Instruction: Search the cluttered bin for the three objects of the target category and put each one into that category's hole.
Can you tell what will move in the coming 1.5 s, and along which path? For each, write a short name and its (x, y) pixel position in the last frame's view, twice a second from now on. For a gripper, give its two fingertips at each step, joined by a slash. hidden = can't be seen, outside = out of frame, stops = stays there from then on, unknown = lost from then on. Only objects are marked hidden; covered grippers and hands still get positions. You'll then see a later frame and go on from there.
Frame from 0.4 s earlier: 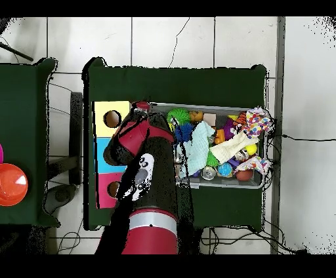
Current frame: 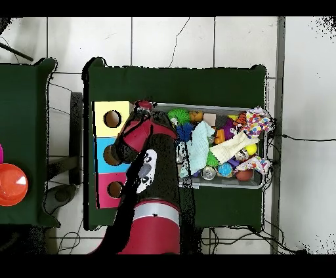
gripper: (146, 106)/(147, 97) (149, 107)/(150, 98) (153, 107)/(153, 99) (153, 109)/(153, 101)

